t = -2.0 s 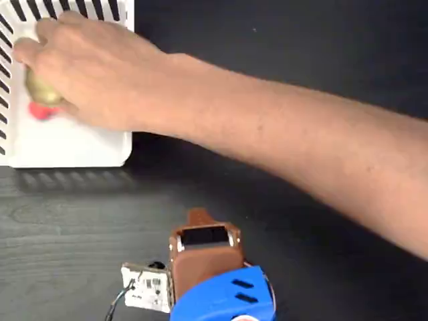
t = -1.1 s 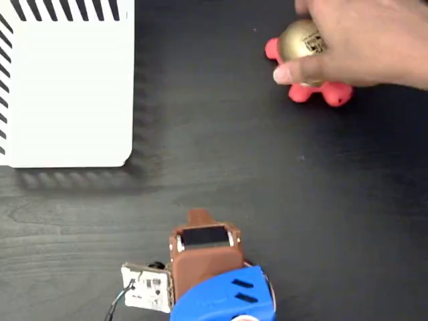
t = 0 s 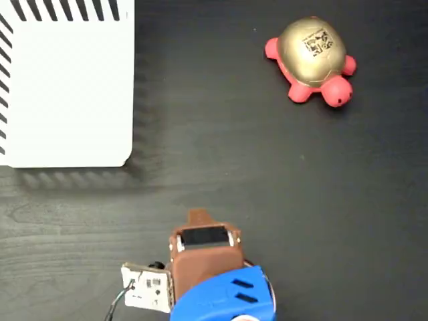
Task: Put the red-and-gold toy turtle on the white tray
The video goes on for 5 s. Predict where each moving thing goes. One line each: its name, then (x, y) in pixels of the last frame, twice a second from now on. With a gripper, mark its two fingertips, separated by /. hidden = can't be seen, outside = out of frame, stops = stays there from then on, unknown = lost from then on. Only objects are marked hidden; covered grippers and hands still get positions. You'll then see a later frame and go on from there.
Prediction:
red-and-gold toy turtle: (312, 60) (316, 65) (321, 70) stops
robot gripper: (198, 211)/(200, 222) (198, 211)/(200, 222) (198, 211)/(200, 222) (198, 211)/(200, 222) (198, 211)/(200, 222) (198, 211)/(200, 222) (195, 212)/(197, 223) (203, 209)/(205, 221) (249, 156)/(247, 169) (286, 108)/(275, 138) (322, 61)/(301, 110)

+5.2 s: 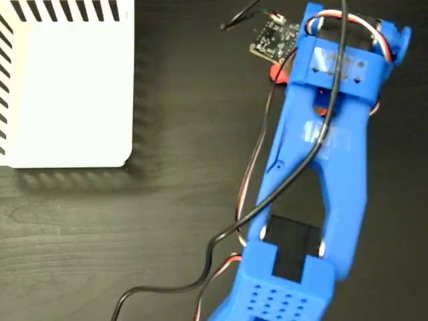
red-and-gold toy turtle: (322, 71) (322, 71) (322, 71) (320, 73) (318, 76) (315, 79) (249, 54) (137, 44) (74, 52) (62, 57) (52, 65)
robot gripper: (336, 43)/(311, 99) (338, 24)/(309, 96) (333, 27)/(308, 94) (331, 36)/(309, 95) (327, 47)/(308, 95) (323, 52)/(305, 98) (249, 27)/(241, 78) (128, 17)/(132, 71) (65, 26)/(72, 79) (52, 31)/(61, 82) (43, 39)/(52, 90)

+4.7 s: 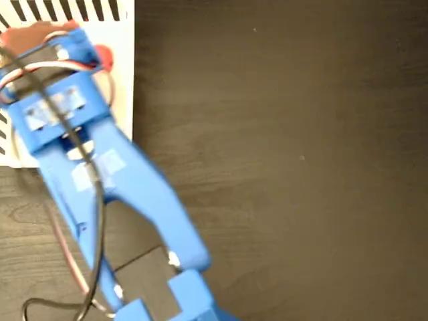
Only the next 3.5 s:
red-and-gold toy turtle: (51, 62) (53, 67) (62, 60) stops
robot gripper: (42, 38)/(51, 88) (43, 39)/(53, 93) (42, 26)/(54, 93) (53, 39)/(67, 98) (133, 95)/(143, 127) (193, 175)/(196, 188) (202, 208)/(204, 219) (206, 209)/(208, 220)

